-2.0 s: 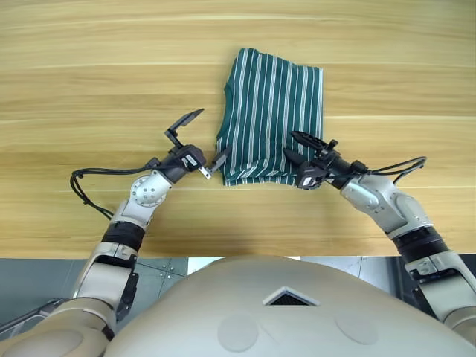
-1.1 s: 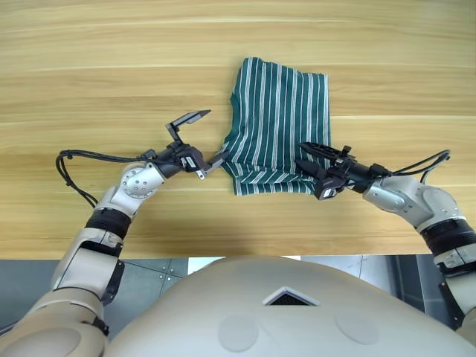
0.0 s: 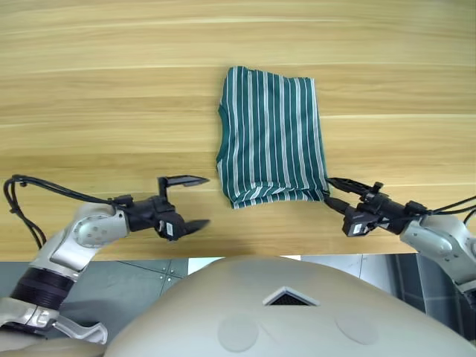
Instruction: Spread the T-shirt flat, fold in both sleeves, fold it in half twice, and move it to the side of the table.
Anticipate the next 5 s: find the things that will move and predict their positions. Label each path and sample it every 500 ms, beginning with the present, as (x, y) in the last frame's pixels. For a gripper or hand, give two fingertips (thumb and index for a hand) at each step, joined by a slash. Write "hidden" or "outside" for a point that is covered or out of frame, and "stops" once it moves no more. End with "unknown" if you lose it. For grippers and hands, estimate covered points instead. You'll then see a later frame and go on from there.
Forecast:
left gripper: (210, 180)/(210, 220) (224, 172)/(222, 208) (238, 164)/(234, 195) (239, 170)/(235, 190) (239, 177)/(237, 184) (233, 180)/(231, 186) (222, 181)/(221, 193) (210, 182)/(210, 199) (216, 180)/(214, 200) (228, 177)/(225, 196) (226, 183)/(225, 189)
right gripper: (324, 199)/(326, 179) (322, 195)/(323, 177) (321, 191)/(320, 176) (317, 190)/(315, 180) (313, 189)/(311, 184) (310, 188)/(308, 185) (308, 187)/(306, 184) (306, 186)/(304, 183) stops

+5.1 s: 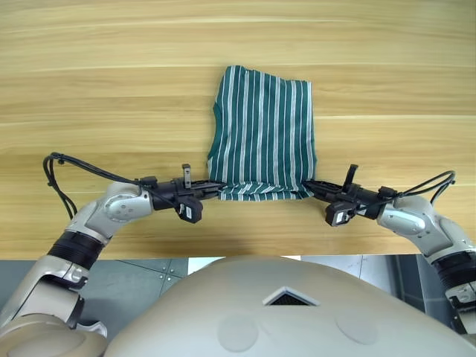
green striped T-shirt: (263, 138) (260, 149) (257, 154) (258, 131) (256, 115) (255, 106) (254, 103) (255, 104) (272, 101) (357, 92) (441, 134)
left gripper: (226, 184)/(225, 187) (222, 188)/(221, 192) (217, 181)/(218, 186) (215, 129)/(217, 135) (209, 104)/(215, 111) (190, 76)/(206, 89) (165, 70)/(187, 78) (128, 84)/(150, 83) (128, 85)/(149, 83) (122, 87)/(144, 83) (84, 89)/(105, 80)
right gripper: (304, 186)/(302, 182) (308, 187)/(307, 183) (310, 175)/(310, 170) (301, 107)/(301, 101) (292, 82)/(295, 67) (290, 74)/(306, 48) (302, 37)/(331, 18) (242, 55)/(272, 33) (263, 83)/(290, 67) (363, 89)/(381, 82) (445, 133)/(459, 128)

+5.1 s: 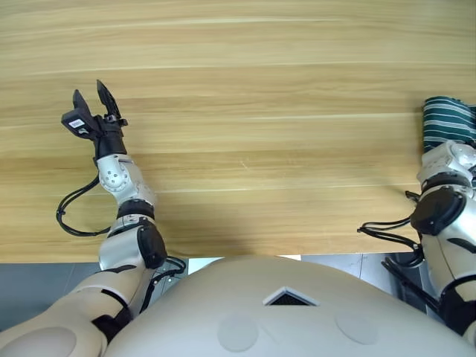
green striped T-shirt: (457, 143) (457, 143) (456, 144) (455, 144) (456, 146) (457, 147) (457, 147) (455, 155) (443, 181) (441, 147) (439, 112)
left gripper: (76, 89)/(97, 79) (99, 87)/(125, 78) (121, 85)/(153, 77) (144, 83)/(181, 76) (160, 100)/(196, 98) (162, 104)/(196, 101) (174, 92)/(209, 93) (170, 87)/(205, 87) (157, 90)/(190, 86) (134, 95)/(164, 86) (111, 99)/(138, 86)
right gripper: (461, 141)/(475, 137) (396, 123)/(418, 116) (331, 105)/(362, 94) (266, 86)/(306, 73) (261, 87)/(300, 72) (263, 92)/(300, 82) (285, 86)/(321, 77) (279, 82)/(315, 71) (267, 80)/(301, 67) (300, 81)/(334, 76) (334, 82)/(367, 85)
human hand: outside outside outside outside outside outside outside (443, 199)/(448, 181) (446, 257)/(458, 254) outside outside

